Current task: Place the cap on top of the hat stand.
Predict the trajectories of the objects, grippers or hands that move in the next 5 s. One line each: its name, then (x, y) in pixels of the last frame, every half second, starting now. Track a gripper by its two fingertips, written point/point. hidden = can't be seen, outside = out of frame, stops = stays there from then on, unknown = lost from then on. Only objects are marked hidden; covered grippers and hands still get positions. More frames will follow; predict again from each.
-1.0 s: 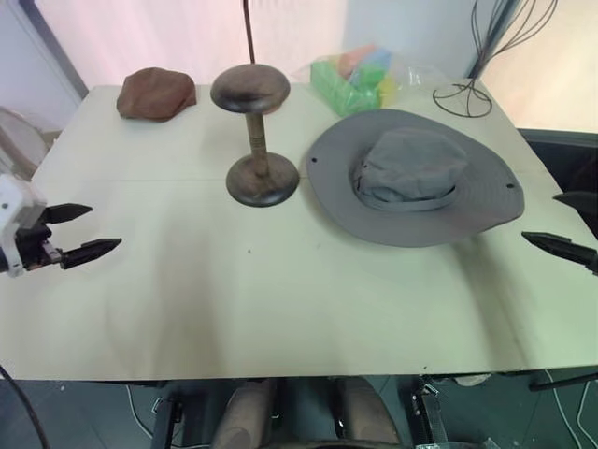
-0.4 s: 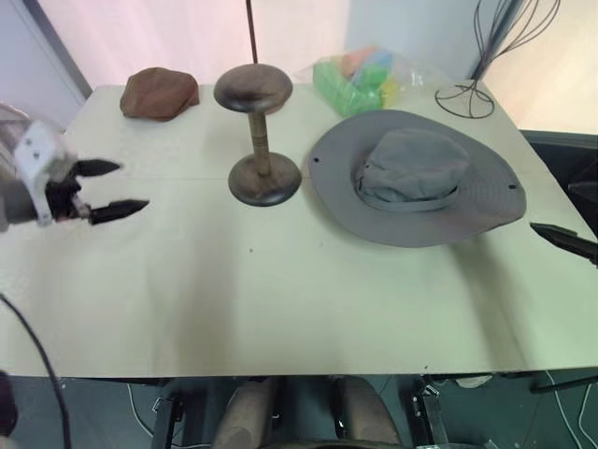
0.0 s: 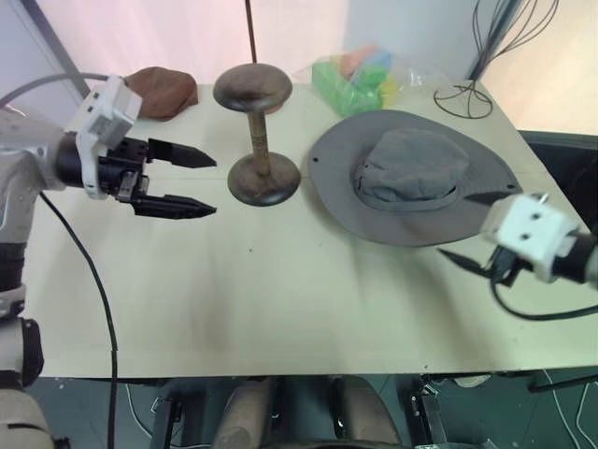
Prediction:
gray wide-brimmed hat: (413, 177) (413, 177) (406, 166) (324, 94) (243, 22) (216, 64) (237, 116) (241, 118) (229, 127) (236, 139) (239, 139)
left gripper: (218, 165)/(218, 210) (249, 177)/(244, 221) (253, 169)/(249, 214) (184, 131)/(193, 172) (114, 94)/(137, 129) (41, 85)/(70, 114) (7, 80)/(34, 106) (24, 90)/(54, 119) (49, 122)/(79, 155) (64, 118)/(94, 152) (56, 131)/(83, 166)
right gripper: (462, 197)/(435, 248) (400, 216)/(383, 249) (385, 215)/(381, 226) (336, 119)/(334, 128) (286, 23)/(288, 29) (247, 63)/(249, 69) (256, 149)/(257, 155) (258, 166)/(259, 171) (253, 170)/(254, 175) (330, 178)/(319, 220) (460, 98)/(443, 142)

